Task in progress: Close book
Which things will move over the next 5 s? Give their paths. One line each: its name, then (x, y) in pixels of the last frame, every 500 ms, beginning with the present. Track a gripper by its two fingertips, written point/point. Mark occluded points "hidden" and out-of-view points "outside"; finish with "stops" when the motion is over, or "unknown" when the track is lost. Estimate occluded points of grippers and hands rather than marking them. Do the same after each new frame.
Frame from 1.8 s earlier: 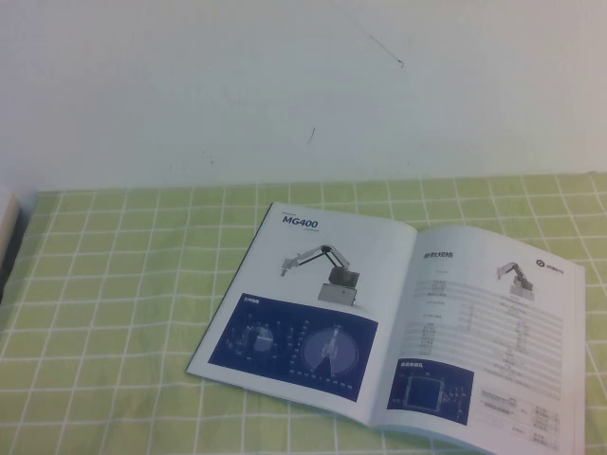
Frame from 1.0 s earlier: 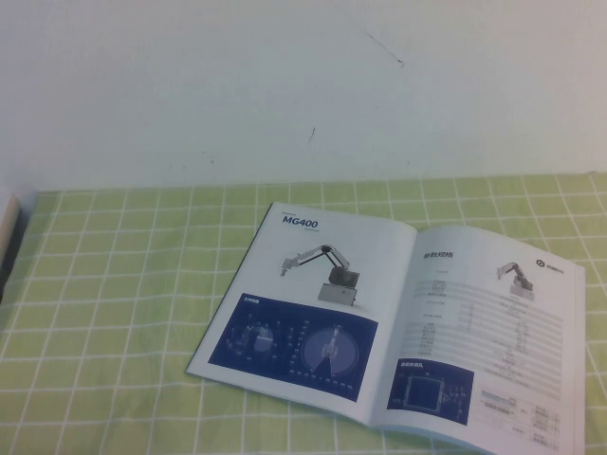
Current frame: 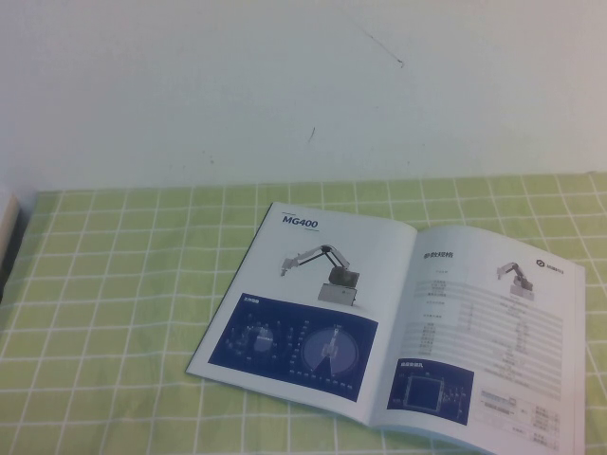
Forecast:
robot catalog book with dark blue cover: (393, 328) (393, 328) (393, 328) (393, 328) (393, 328) (394, 329) (392, 330) (392, 330) (398, 328) (403, 324) (434, 337)
left gripper: outside outside outside outside (99, 264)/(98, 248) (182, 281)/(185, 270) (204, 282)/(209, 278) (212, 293)/(218, 288) (286, 316)/(292, 310) (377, 318)/(381, 309) (452, 296)/(458, 282)
right gripper: outside outside outside outside (545, 286)/(542, 271) (446, 362)/(442, 352) (445, 371)/(440, 361) (445, 371)/(440, 361) (445, 371)/(440, 361) (455, 375)/(451, 365) (479, 217)/(475, 201)

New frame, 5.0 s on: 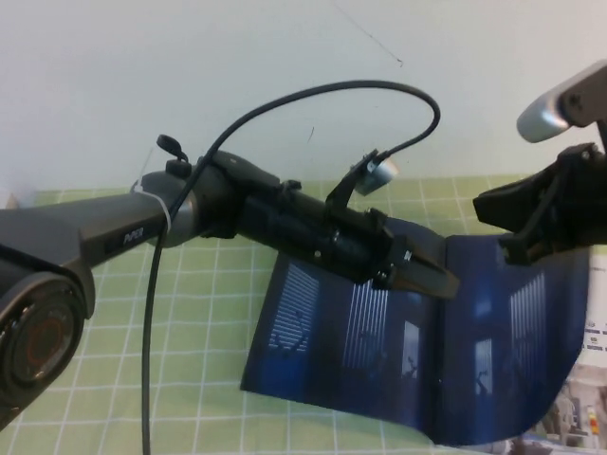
robot catalog book with dark blue cover: (434, 337) (437, 334) (438, 333) (438, 333) (438, 333) (466, 326) (507, 326) (526, 338) (528, 345) stops
left gripper: (452, 296)/(458, 282) (312, 288)/(319, 280) (265, 292)/(272, 286) (287, 282)/(295, 276) (260, 294)/(268, 289) (316, 281)/(321, 273) (433, 292)/(439, 280) (392, 334)/(401, 327) (308, 207)/(317, 202) (194, 117)/(201, 108) (140, 193)/(144, 182)
right gripper: (479, 217)/(475, 201) (531, 327)/(525, 315) (554, 398)/(548, 388) (544, 405)/(538, 396) (536, 398)/(530, 389) (537, 377)/(531, 368) outside outside outside outside outside

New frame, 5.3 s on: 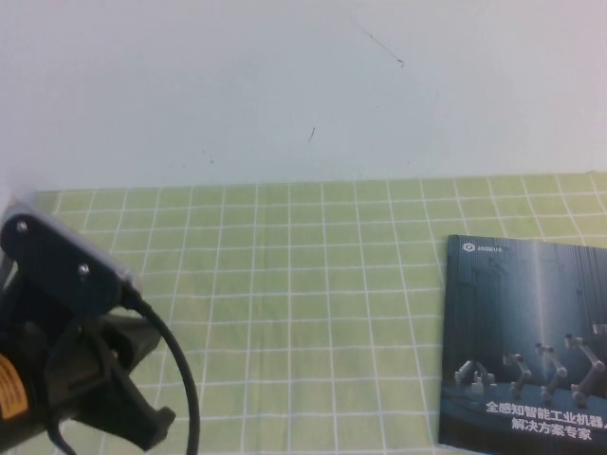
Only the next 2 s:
left gripper: (155, 341)/(157, 331) (63, 361)/(66, 348) outside outside outside

